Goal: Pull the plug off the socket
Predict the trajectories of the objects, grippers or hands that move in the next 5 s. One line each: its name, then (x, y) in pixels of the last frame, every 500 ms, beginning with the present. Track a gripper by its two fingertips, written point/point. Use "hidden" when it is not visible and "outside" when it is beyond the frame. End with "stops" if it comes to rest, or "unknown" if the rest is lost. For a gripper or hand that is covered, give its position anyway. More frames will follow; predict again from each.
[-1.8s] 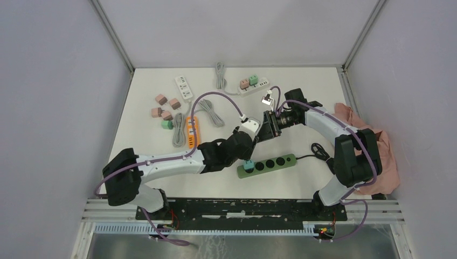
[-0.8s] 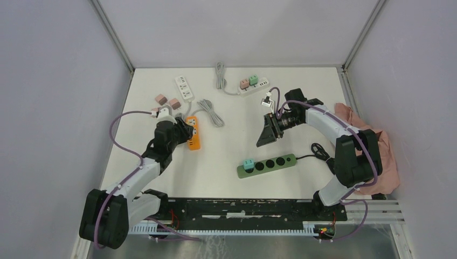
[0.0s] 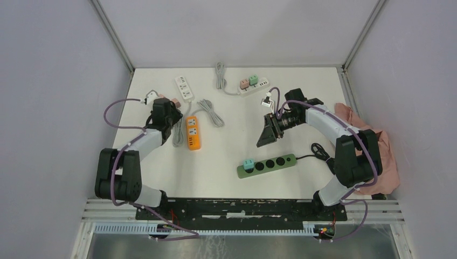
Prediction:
robot's left gripper: (172, 116)/(178, 111) (170, 120)/(180, 111) (171, 118)/(183, 106) (184, 118)/(194, 111) (209, 125)/(218, 125) (225, 139)/(232, 143) (230, 146)/(237, 153) (234, 152)/(240, 159) (237, 158)/(244, 167) (242, 161)/(250, 172) (238, 159)/(248, 171)

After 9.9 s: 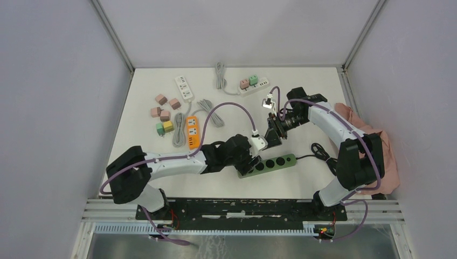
robot's left gripper: (246, 155)/(253, 167) (248, 161)/(251, 166) (246, 164)/(248, 169) (244, 166)/(246, 170) (245, 166)/(247, 170) (245, 165)/(247, 170) (246, 166)/(247, 170) (245, 165)/(247, 170) (243, 161)/(245, 165) (244, 162)/(246, 167) (247, 163)/(249, 168)
robot's right gripper: (261, 148)/(263, 142) (265, 147)/(266, 139) (271, 164)/(269, 144) (275, 170)/(268, 149) (274, 175)/(266, 155) (271, 175)/(262, 157) (267, 175)/(260, 161) stops

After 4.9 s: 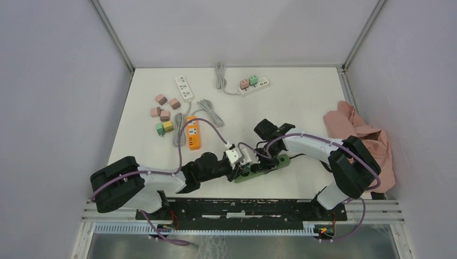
robot's left gripper: (247, 163)/(249, 168) (245, 163)/(248, 167) (245, 163)/(248, 167) (245, 163)/(248, 167) (244, 163)/(247, 168) (244, 160)/(247, 164) (245, 161)/(248, 165) (247, 161)/(250, 165) (250, 160)/(252, 164) (254, 157)/(258, 163) (244, 154)/(252, 167)
robot's right gripper: (264, 172)/(260, 163) (264, 172)/(260, 162) (264, 172)/(259, 163) (263, 172)/(259, 163) (263, 172)/(259, 163) (264, 171)/(260, 162) (265, 170)/(260, 161) (267, 169)/(262, 160) (273, 175)/(265, 157) (272, 172)/(267, 154) (260, 169)/(255, 150)

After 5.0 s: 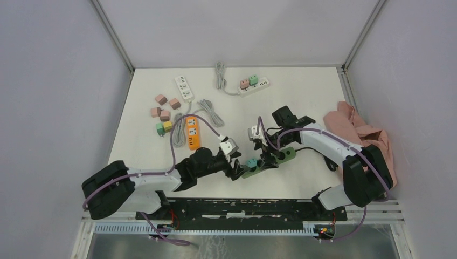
teal plug: (251, 163) (250, 164) (249, 165) (250, 163) (253, 161) (259, 157) (259, 153) (256, 146) (255, 144) stops
robot's left gripper: (242, 154)/(250, 168) (234, 166)/(241, 182) (242, 165)/(248, 180) (246, 166)/(250, 175) (247, 166)/(251, 175) (247, 165)/(251, 174) (241, 157)/(251, 171) (234, 151)/(246, 165) (232, 146)/(245, 159) (232, 146)/(244, 157) (232, 145)/(246, 154)
robot's right gripper: (259, 169)/(254, 150) (250, 168)/(247, 156) (250, 168)/(248, 162) (250, 167)/(248, 161) (251, 167)/(249, 161) (259, 163)/(257, 158) (257, 154)/(256, 150) (255, 146)/(255, 142) (254, 143)/(254, 140) stops

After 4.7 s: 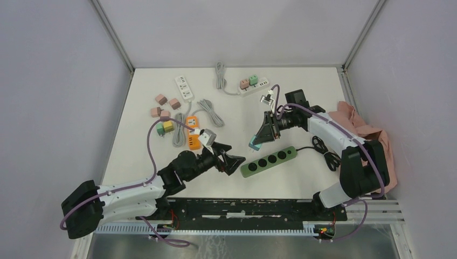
teal plug: (255, 143) (253, 142) hidden hidden hidden hidden hidden hidden (166, 141) stops
robot's left gripper: (232, 146)/(245, 157) (235, 142)/(250, 148) (249, 139)/(259, 143) (243, 143)/(252, 147) (187, 136)/(196, 133) (164, 142)/(170, 134) (162, 148)/(170, 132) (164, 151)/(173, 135) (172, 132)/(182, 118) (173, 122)/(190, 123) (170, 123)/(187, 124)
robot's right gripper: (253, 142)/(253, 140) (250, 139)/(252, 139) (250, 138)/(251, 139) (249, 139)/(254, 139) (252, 140)/(258, 138) (252, 141)/(258, 138) (253, 142)/(259, 138) (258, 145)/(263, 136) (264, 152)/(263, 133) (271, 166)/(264, 146) (272, 172)/(264, 152)

